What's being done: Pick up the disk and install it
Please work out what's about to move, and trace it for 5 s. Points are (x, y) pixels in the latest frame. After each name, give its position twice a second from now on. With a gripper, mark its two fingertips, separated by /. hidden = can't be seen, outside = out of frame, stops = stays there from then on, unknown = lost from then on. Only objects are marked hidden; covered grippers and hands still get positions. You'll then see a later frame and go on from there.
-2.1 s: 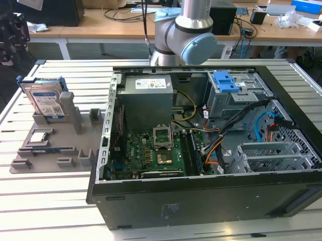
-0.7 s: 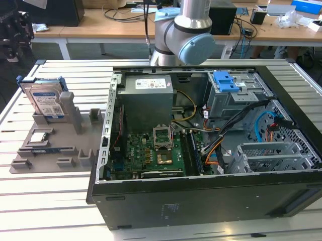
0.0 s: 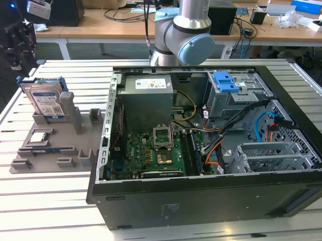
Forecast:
black two-finger gripper: (18, 70)/(27, 59) (21, 78)/(30, 67) (24, 84)/(32, 74) (27, 88)/(34, 78) (31, 93)/(37, 83) (33, 96)/(39, 87) (34, 96)/(39, 89) stops

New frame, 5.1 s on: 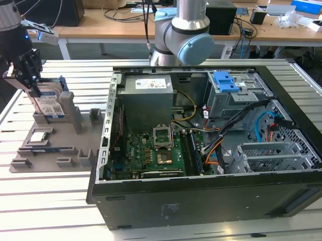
hard disk in blue caddy: (46, 99) (46, 98) (45, 96) (45, 94) (44, 90) (42, 87) (41, 84) (39, 80) (38, 76) (36, 71) (34, 66)
black two-finger gripper: (35, 97)/(39, 90) (34, 96)/(38, 89) (33, 94)/(37, 87) (32, 91)/(36, 85) (30, 87)/(34, 81) (29, 84)/(32, 77) (26, 80)/(30, 74) (24, 76)/(28, 69) (21, 71)/(25, 64) (19, 66)/(23, 60) (16, 61)/(20, 55)

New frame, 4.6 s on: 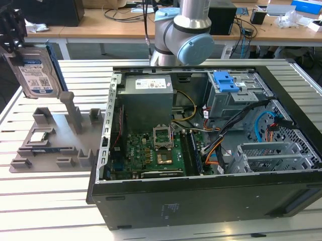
hard disk in blue caddy: (36, 70) (34, 65) (32, 61) (30, 56) (28, 50) (26, 43) (24, 38) (22, 32) (20, 28) (19, 23) (18, 20)
black two-finger gripper: (18, 65)/(22, 59) (15, 60)/(19, 54) (12, 55)/(17, 48) (9, 49)/(14, 43) (6, 43)/(10, 37) (2, 35)/(7, 29) (1, 32)/(5, 26) outside outside outside outside

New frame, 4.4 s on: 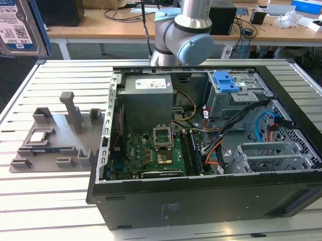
hard disk in blue caddy: (19, 24) (18, 21) (17, 17) (16, 14) (15, 10) (14, 7) (14, 4) (15, 1) hidden hidden hidden

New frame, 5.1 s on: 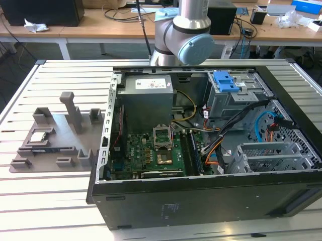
hard disk in blue caddy: hidden hidden hidden hidden hidden (80, 1) (91, 2) (102, 4) (115, 7) (120, 9) (124, 10)

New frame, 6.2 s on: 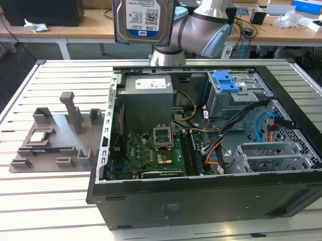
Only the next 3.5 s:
hard disk in blue caddy: (144, 16) (158, 20) (172, 24) (186, 28) (195, 32) (203, 37) (211, 41) (215, 43)
black two-finger gripper: outside outside outside (179, 14)/(179, 8) (185, 19)/(185, 13) (194, 26)/(193, 20) (202, 33)/(201, 26) (207, 37)/(206, 30)

